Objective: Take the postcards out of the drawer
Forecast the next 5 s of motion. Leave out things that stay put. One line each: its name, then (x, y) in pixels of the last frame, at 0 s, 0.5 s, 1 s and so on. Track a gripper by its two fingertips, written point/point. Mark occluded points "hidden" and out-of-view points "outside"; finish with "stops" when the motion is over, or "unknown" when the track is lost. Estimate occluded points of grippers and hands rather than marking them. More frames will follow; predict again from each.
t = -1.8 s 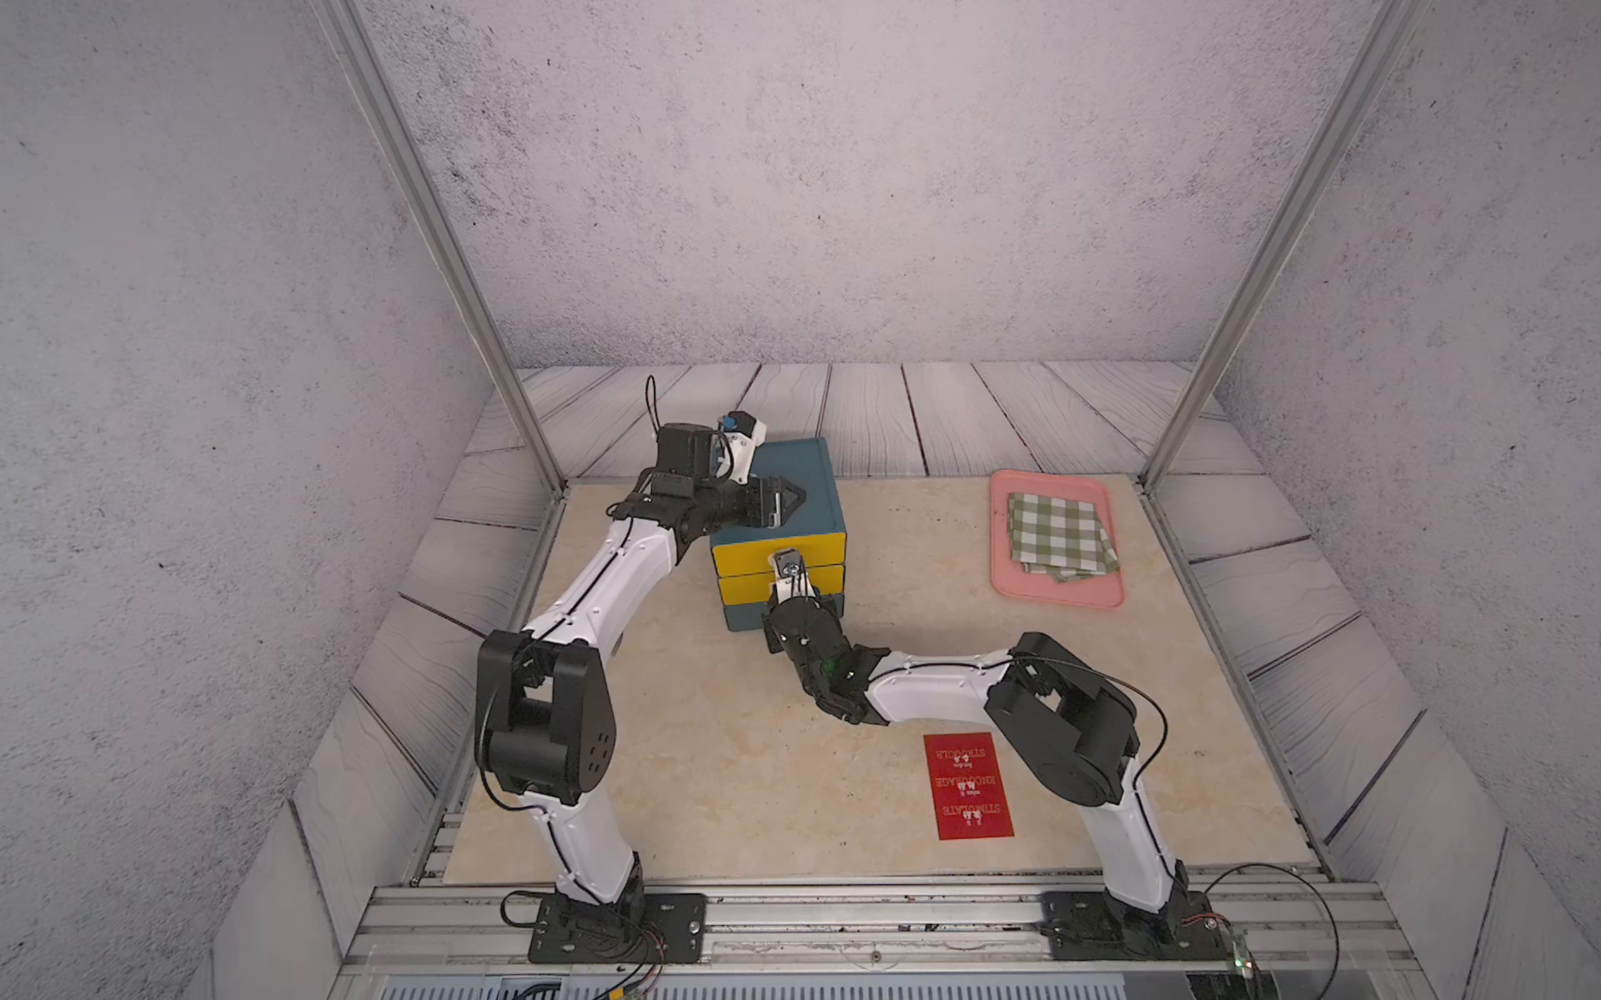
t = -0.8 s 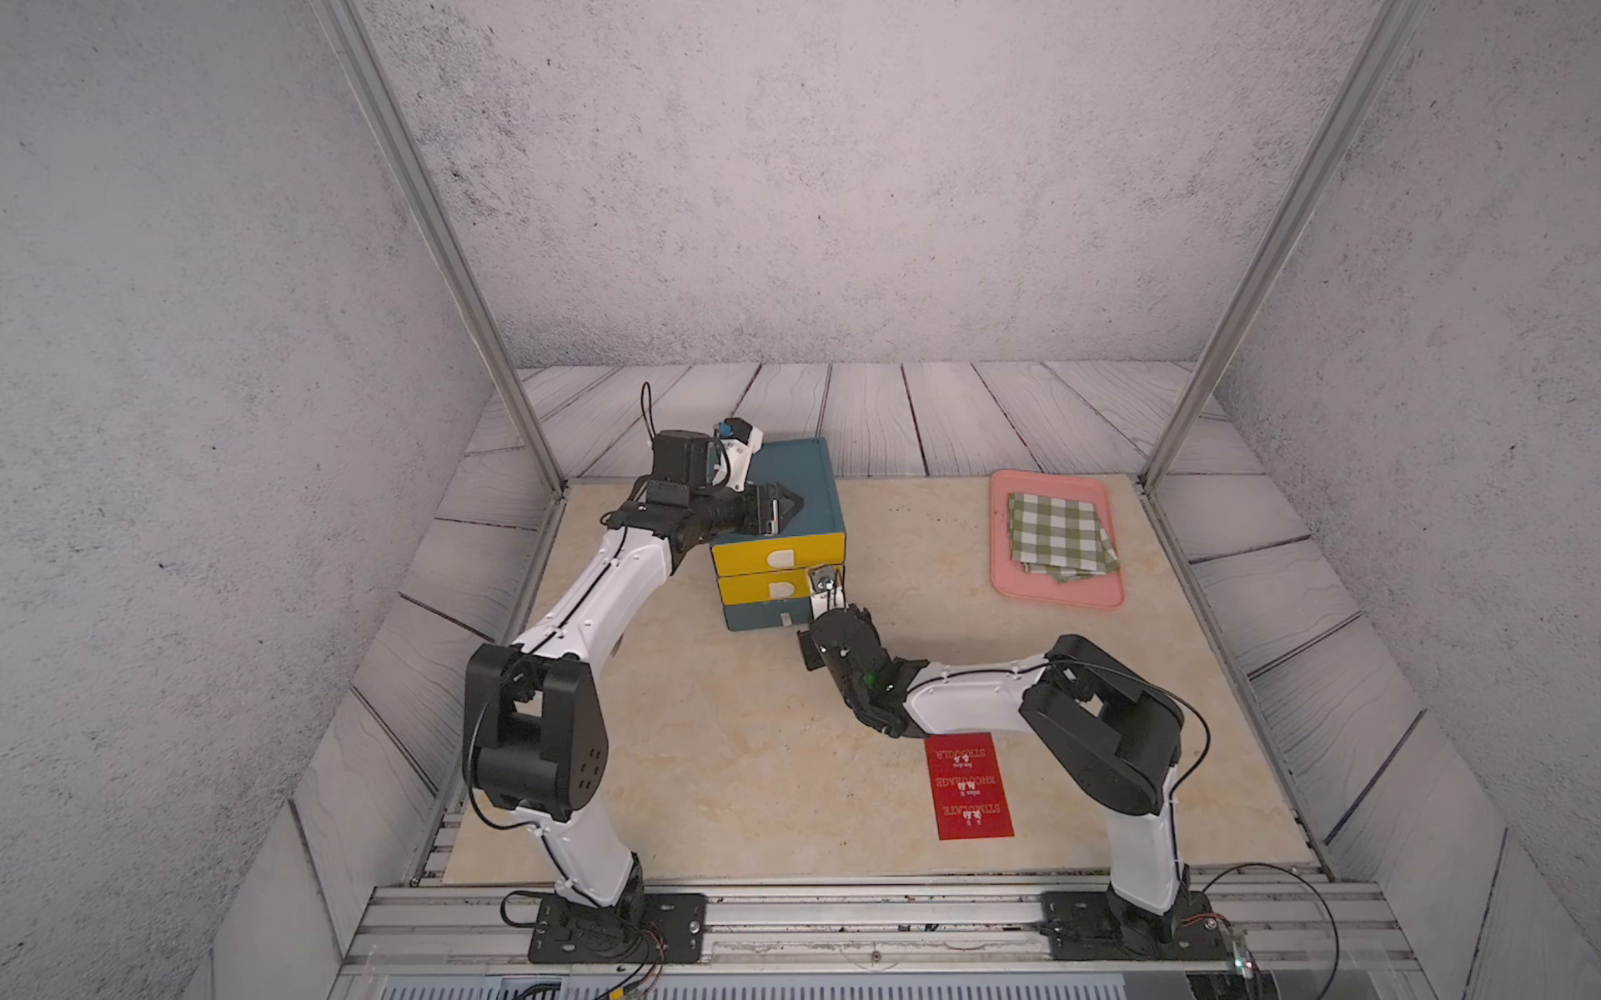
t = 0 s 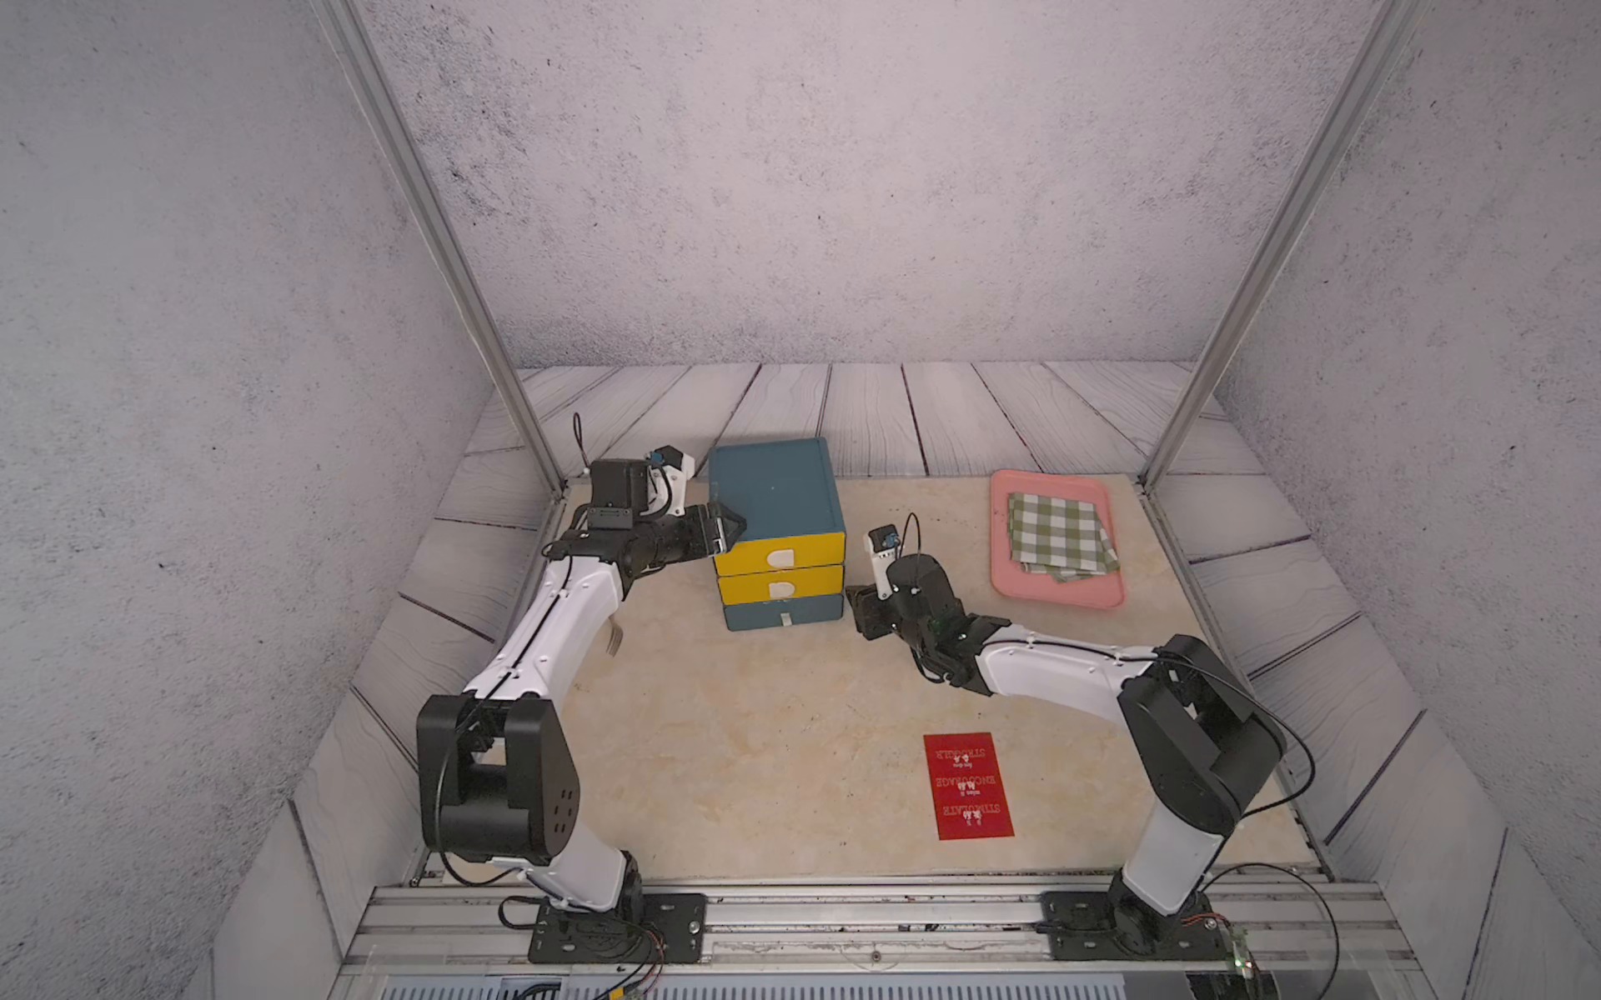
robot's left gripper: (710, 531)/(745, 524) (745, 548)/(781, 545) (735, 491)/(778, 494) (761, 499)/(798, 500) (765, 497)/(802, 500) stops
robot's right gripper: (847, 589)/(879, 579) (845, 557)/(878, 546) (837, 609)/(877, 590) (806, 617)/(850, 591) (799, 615)/(845, 591) (802, 607)/(849, 588) (803, 606)/(849, 588) (801, 601)/(844, 584) (803, 599)/(838, 585) stops

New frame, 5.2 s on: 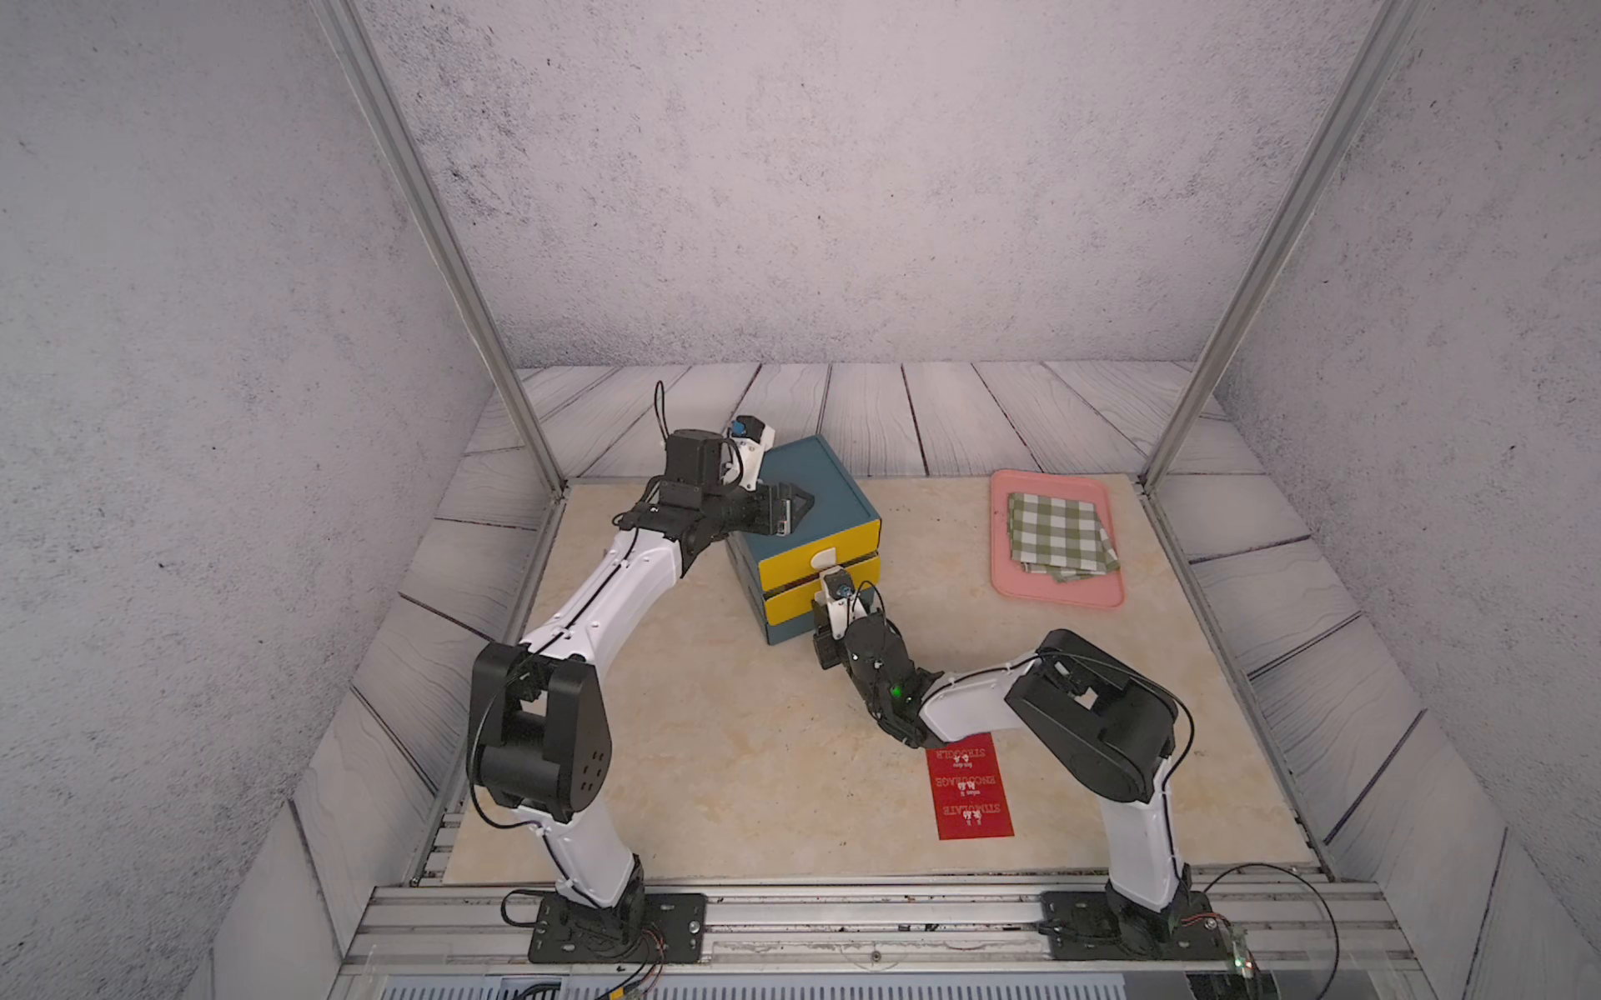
yellow drawer: (805, 562) (818, 582) (828, 600) (834, 612) (841, 623) stops
red postcard with large white characters: hidden (821, 580) (831, 597) (839, 612) (845, 623) stops
robot's left gripper: (776, 497)/(813, 501) (776, 497)/(813, 502) (776, 497)/(813, 502) (776, 498)/(813, 503) (776, 498)/(813, 504) (775, 499)/(812, 505) (775, 499)/(812, 505) (755, 520)/(796, 524) (780, 568)/(825, 575) (803, 625)/(848, 628) (810, 648)/(861, 647)
robot's right gripper: (815, 602)/(837, 594) (827, 627)/(849, 618) (836, 651)/(859, 641) (845, 665)/(868, 654) (854, 680)/(877, 670) (856, 683)/(879, 673) (853, 690)/(893, 674) (876, 680)/(926, 662) (946, 650)/(990, 640) (926, 612)/(954, 604) (898, 618)/(919, 609)

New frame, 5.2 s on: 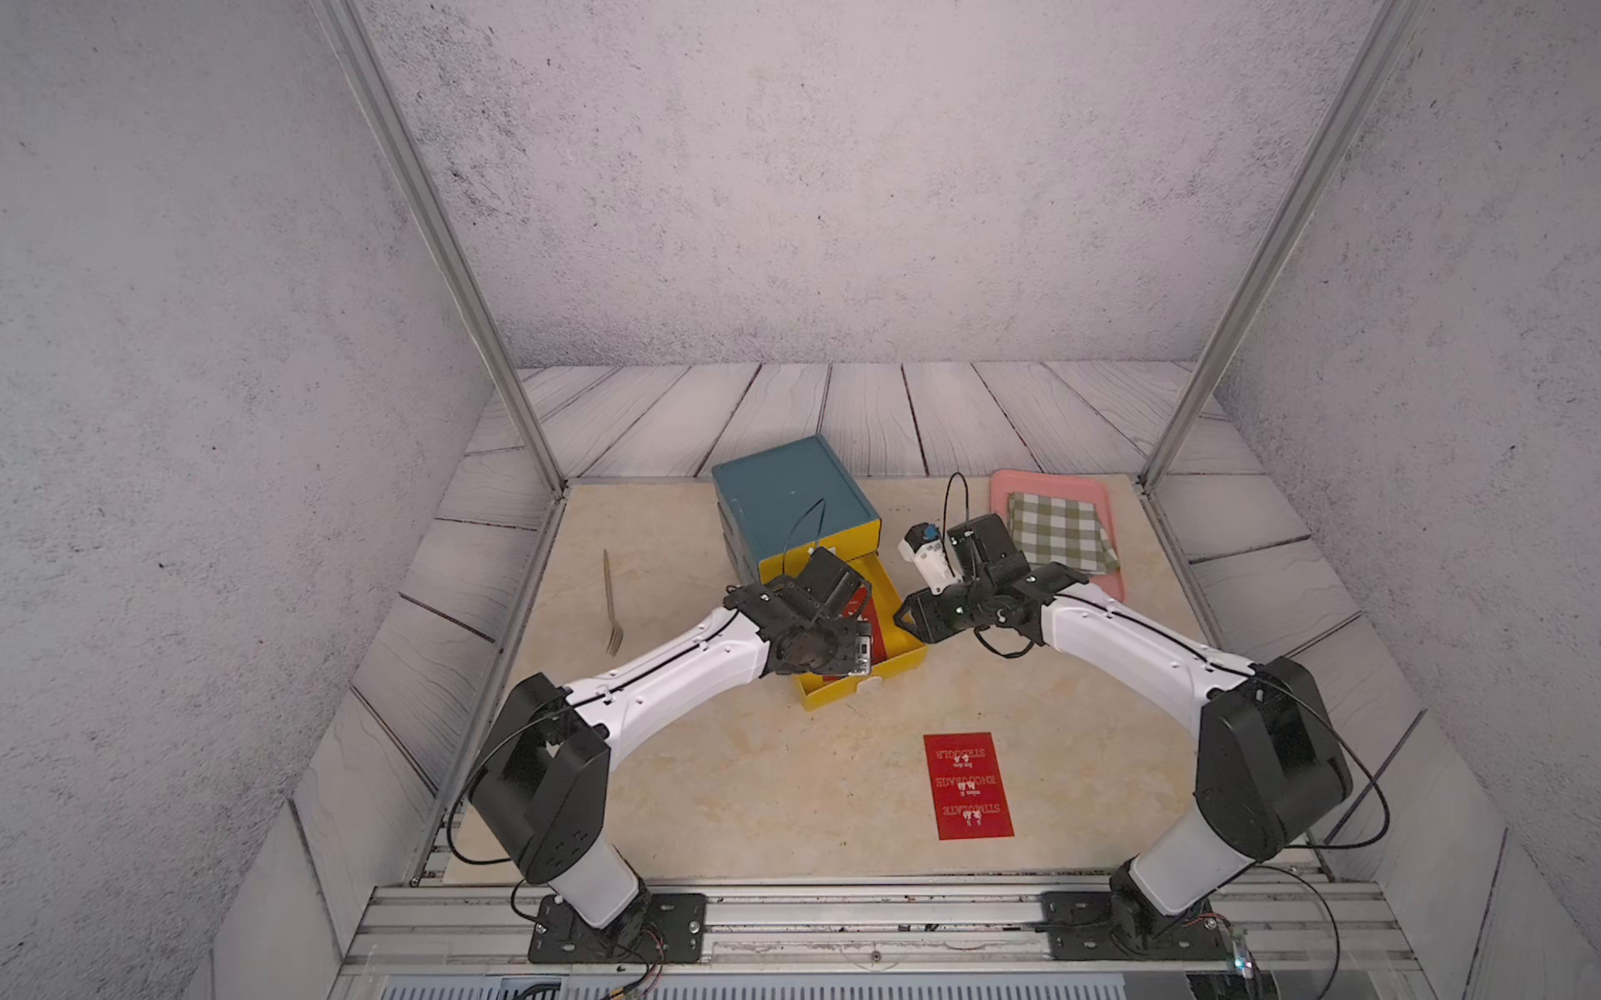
robot's left gripper: (810, 654)/(864, 654) (808, 652)/(863, 644) (811, 654)/(865, 643) (819, 648)/(872, 636) (819, 649)/(874, 636) (823, 654)/(877, 639) (834, 653)/(887, 636) (844, 652)/(895, 634) (848, 652)/(897, 634) (853, 646)/(902, 627) (828, 651)/(881, 633)

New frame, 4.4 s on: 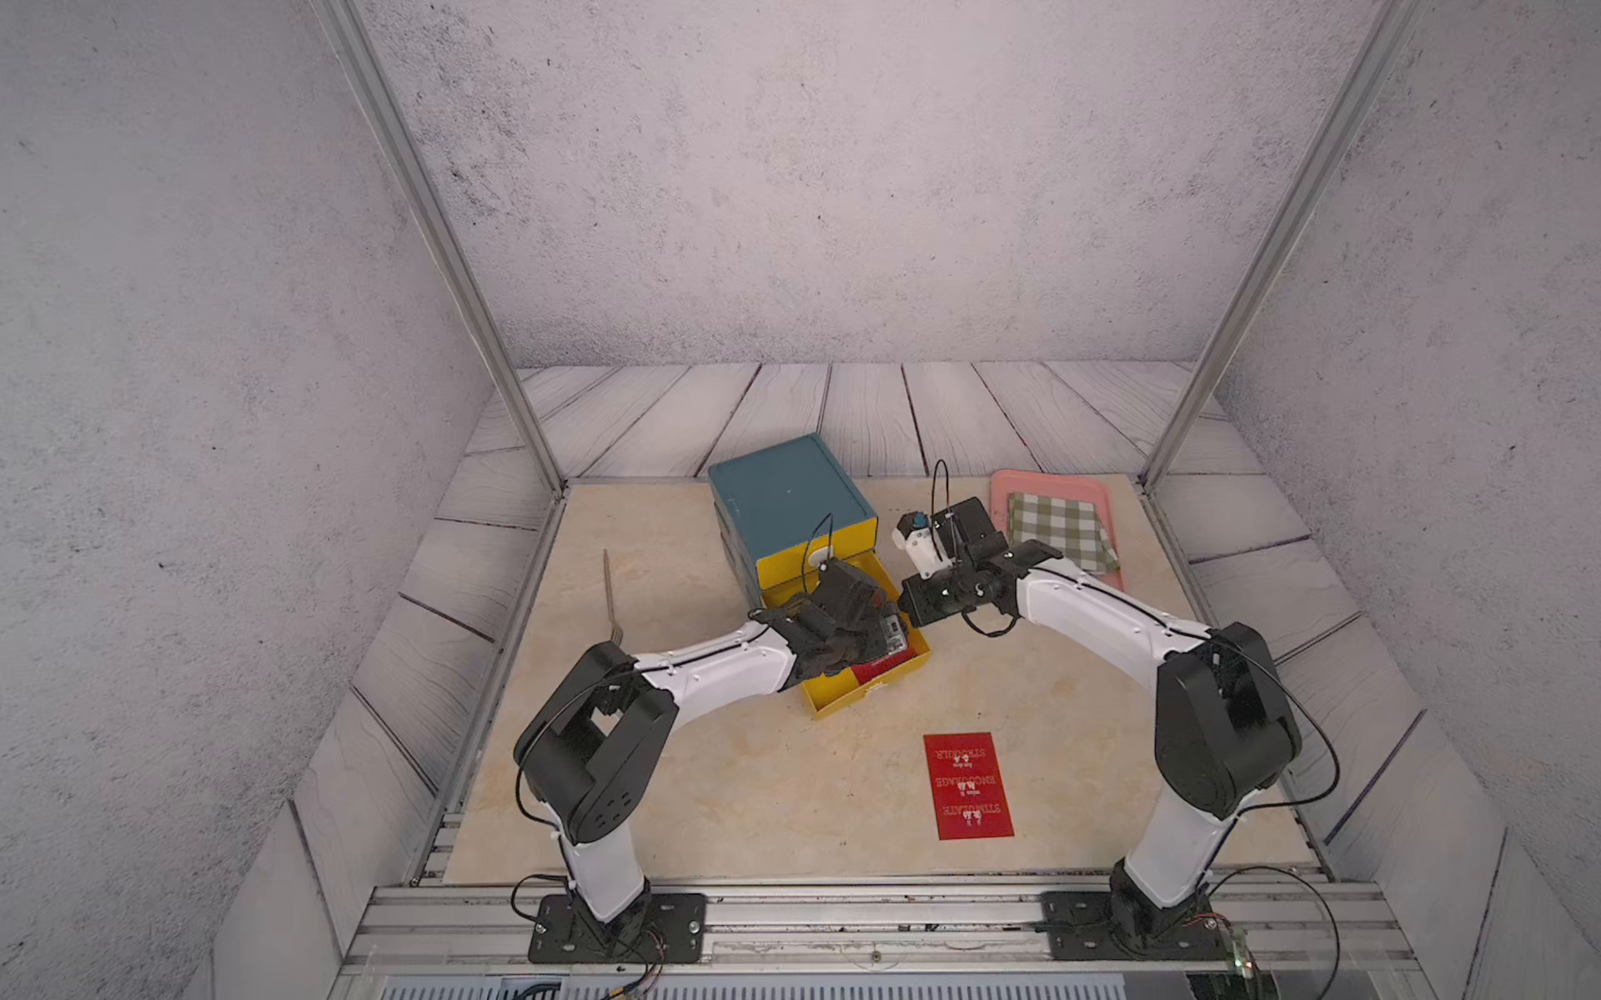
red postcard with large white characters: (868, 635) (866, 634) (865, 633) (863, 632) (864, 629) (865, 627) (865, 624) (862, 619) (860, 613) stops
robot's left gripper: (855, 647)/(904, 628) (831, 650)/(883, 631) (833, 649)/(885, 631) (837, 648)/(888, 627) (841, 646)/(890, 625) (844, 644)/(892, 623) (849, 639)/(896, 617) (852, 633)/(898, 612) (843, 623)/(887, 601) stops

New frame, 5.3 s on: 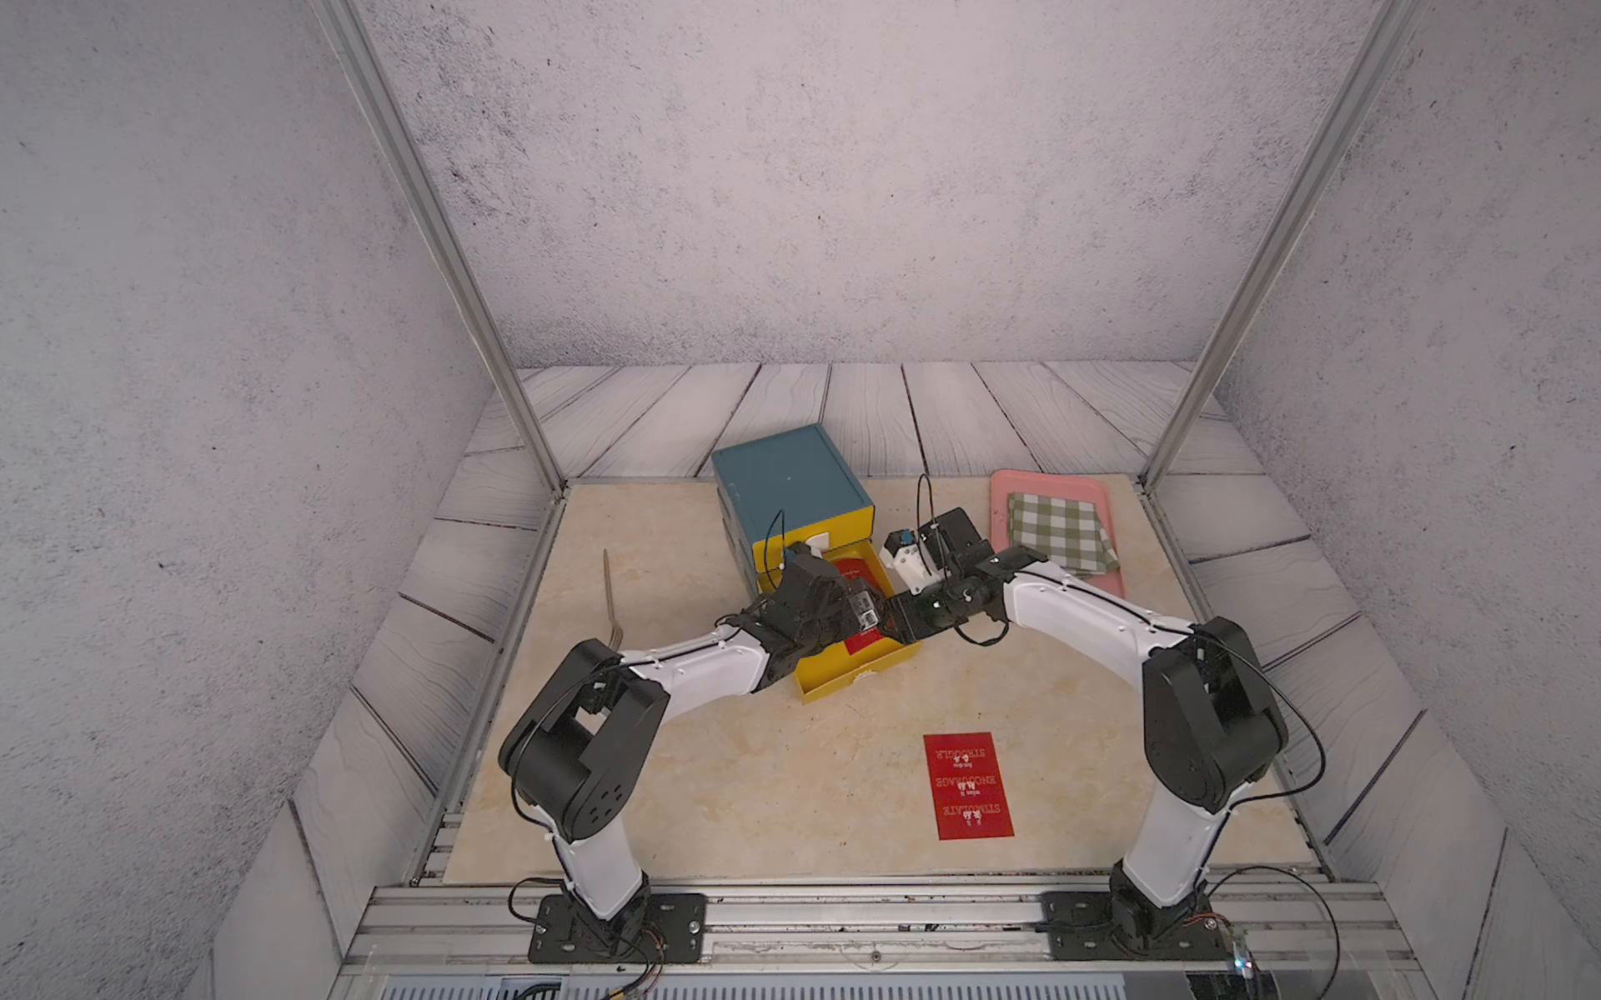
robot's left gripper: (835, 618)/(879, 595) (835, 618)/(879, 595) (835, 616)/(879, 593) (834, 612)/(878, 589) (818, 606)/(866, 586) (817, 613)/(865, 594) (792, 547)/(848, 533) (748, 494)/(805, 484) (758, 495)/(813, 487) (760, 498)/(815, 490) (764, 528)/(817, 514)

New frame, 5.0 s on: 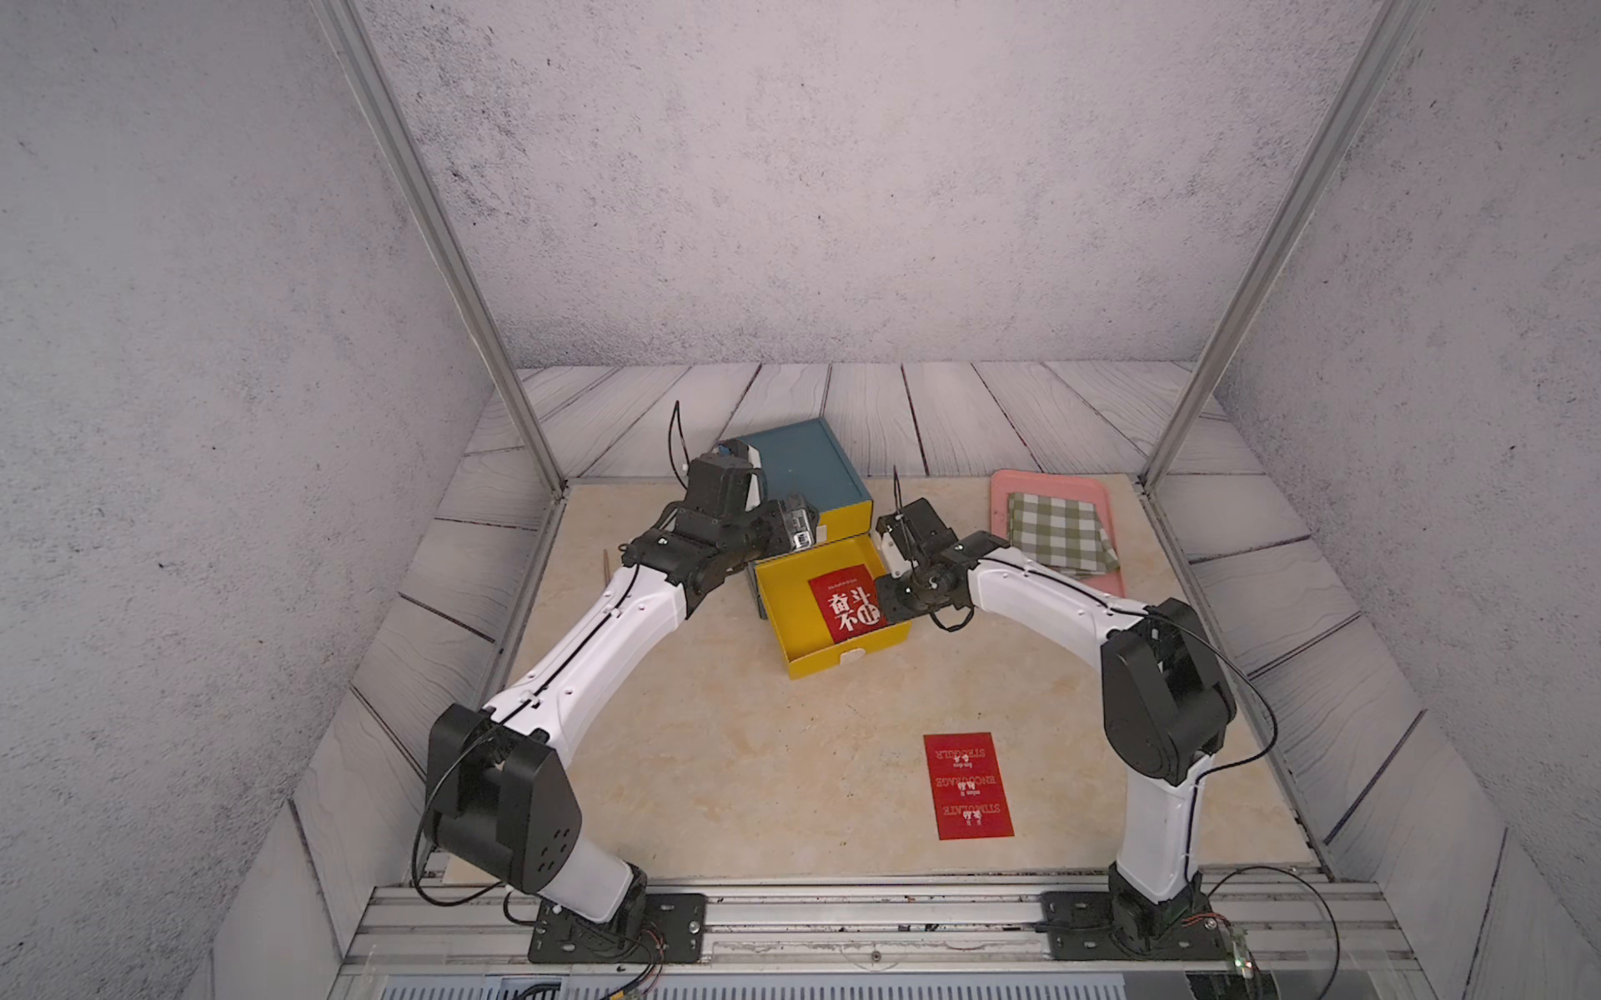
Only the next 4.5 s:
robot's left gripper: (764, 528)/(817, 514) (826, 598)/(879, 588) (812, 623)/(865, 607) (809, 629)/(861, 611) (813, 623)/(864, 603) stops
robot's right gripper: (879, 607)/(897, 602) (874, 609)/(896, 602) (874, 609)/(896, 603) (882, 596)/(905, 591) (881, 585)/(893, 583) stops

